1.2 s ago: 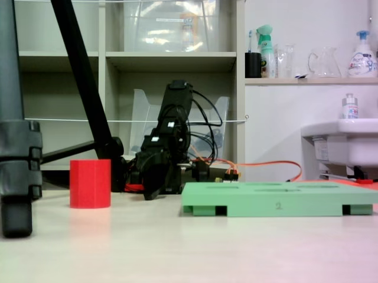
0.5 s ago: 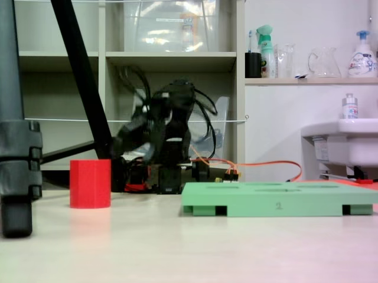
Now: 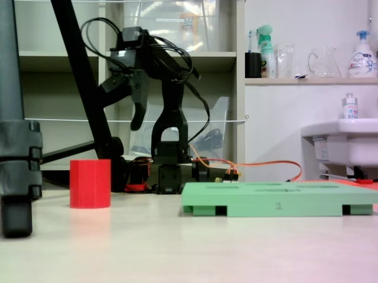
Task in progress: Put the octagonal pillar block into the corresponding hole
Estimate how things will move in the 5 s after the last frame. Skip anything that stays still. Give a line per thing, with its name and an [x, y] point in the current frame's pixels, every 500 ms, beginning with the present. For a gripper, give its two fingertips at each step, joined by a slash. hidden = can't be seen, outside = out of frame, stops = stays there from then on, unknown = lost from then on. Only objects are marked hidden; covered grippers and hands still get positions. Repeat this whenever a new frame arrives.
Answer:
red octagonal pillar block: [90, 183] [90, 183] [90, 183] [94, 183] [100, 181] [130, 166] [213, 141] [288, 143] [311, 160] [315, 171] [318, 180]
gripper: [91, 127]/[127, 128] [71, 151]/[109, 151] [67, 163]/[107, 164] [69, 180]/[109, 180] [79, 184]/[113, 184] [100, 161]/[134, 161] [208, 131]/[242, 126] [269, 143]/[303, 131] [289, 156]/[322, 144] [292, 169]/[326, 157] [302, 175]/[336, 162]

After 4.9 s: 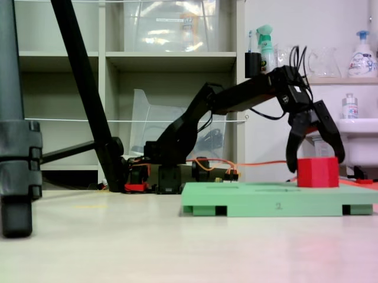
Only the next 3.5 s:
gripper: [301, 174]/[335, 161] [294, 167]/[332, 154] [185, 57]/[223, 63] [128, 64]/[152, 82] [141, 147]/[149, 169] [159, 185]/[165, 202] stops

